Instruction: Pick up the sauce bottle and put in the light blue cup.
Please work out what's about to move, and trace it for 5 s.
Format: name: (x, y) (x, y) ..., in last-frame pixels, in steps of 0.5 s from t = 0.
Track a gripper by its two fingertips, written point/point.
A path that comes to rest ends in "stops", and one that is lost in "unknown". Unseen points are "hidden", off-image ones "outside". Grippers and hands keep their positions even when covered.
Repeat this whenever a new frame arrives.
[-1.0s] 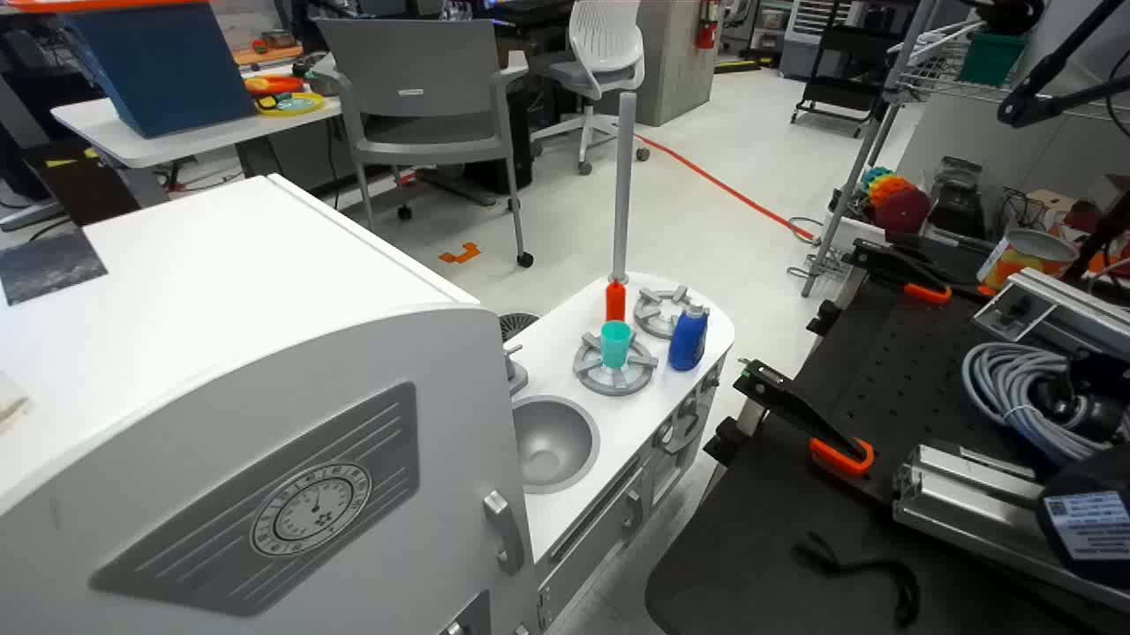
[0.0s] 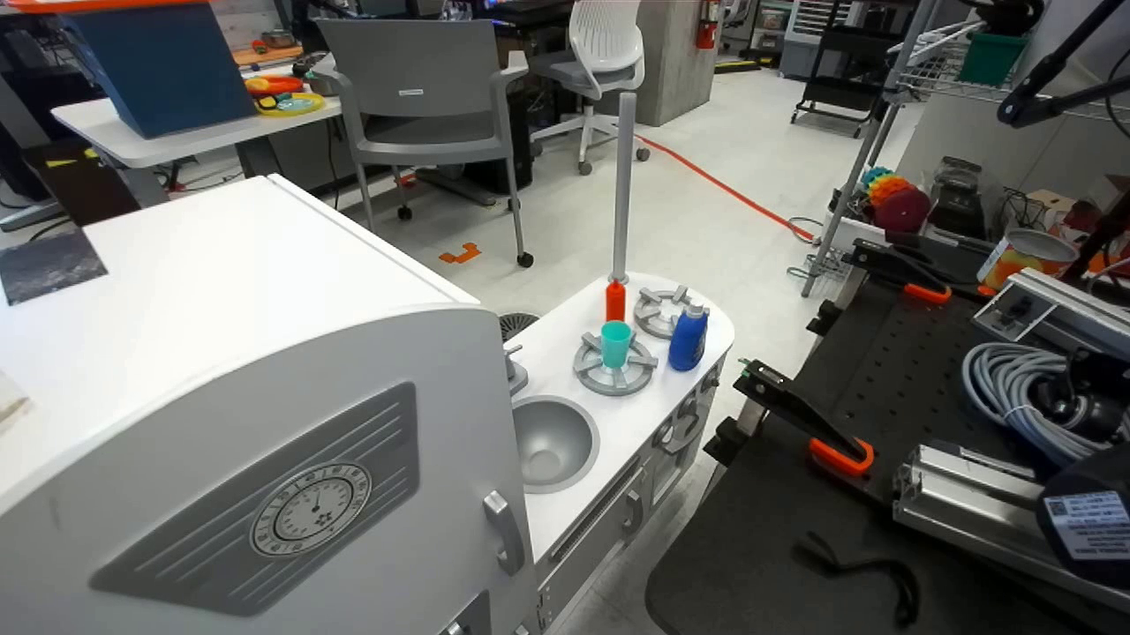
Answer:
red sauce bottle: (616, 302) (616, 302) (616, 302) (616, 302) (616, 302) (616, 302) (618, 302) (615, 298) (611, 293) (585, 293) (567, 298)
gripper: outside (743, 58)/(679, 73) (659, 162)/(604, 182) (635, 234)/(587, 255) (628, 263)/(584, 286) (635, 277)/(594, 302) (640, 277)/(608, 298) (638, 284)/(622, 294) (624, 276)/(608, 286) (599, 273)/(582, 285) (580, 277)/(563, 289)

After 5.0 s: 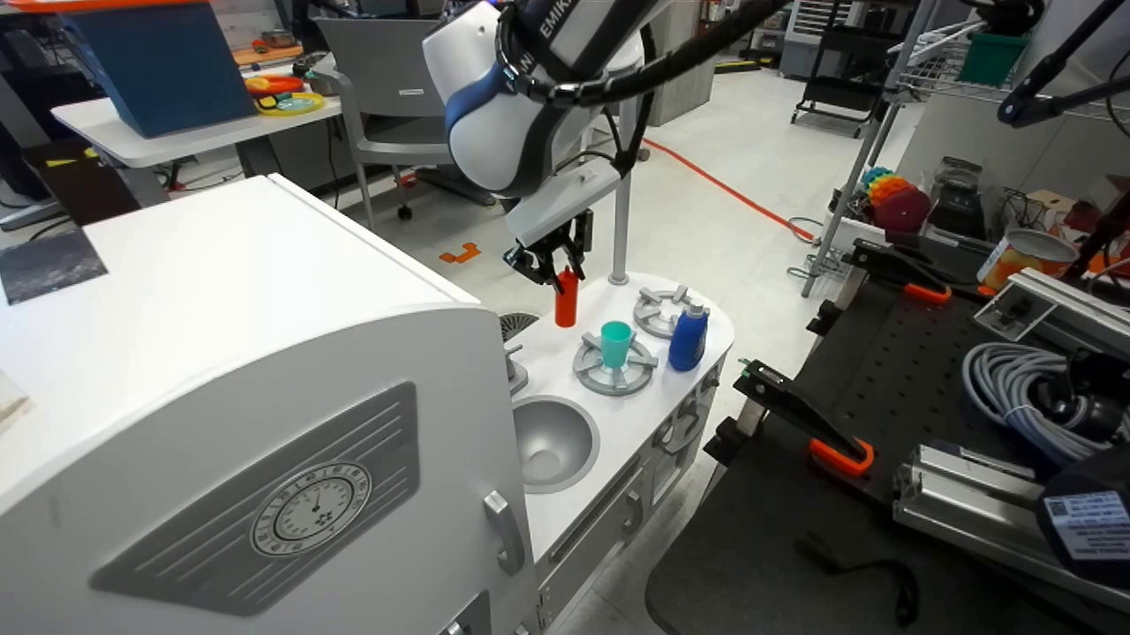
red sauce bottle: (567, 298) (591, 302) (614, 304) (624, 298) (619, 303) (613, 308) (609, 314) (618, 325) stops
gripper: (580, 277)/(563, 289) (597, 283)/(579, 297) (632, 282)/(614, 295) (641, 277)/(621, 290) (640, 279)/(621, 293) (631, 283)/(613, 296) (619, 293)/(602, 306) (630, 303)/(613, 317) (630, 312)/(608, 331) (634, 302)/(595, 339) (635, 287)/(595, 324)

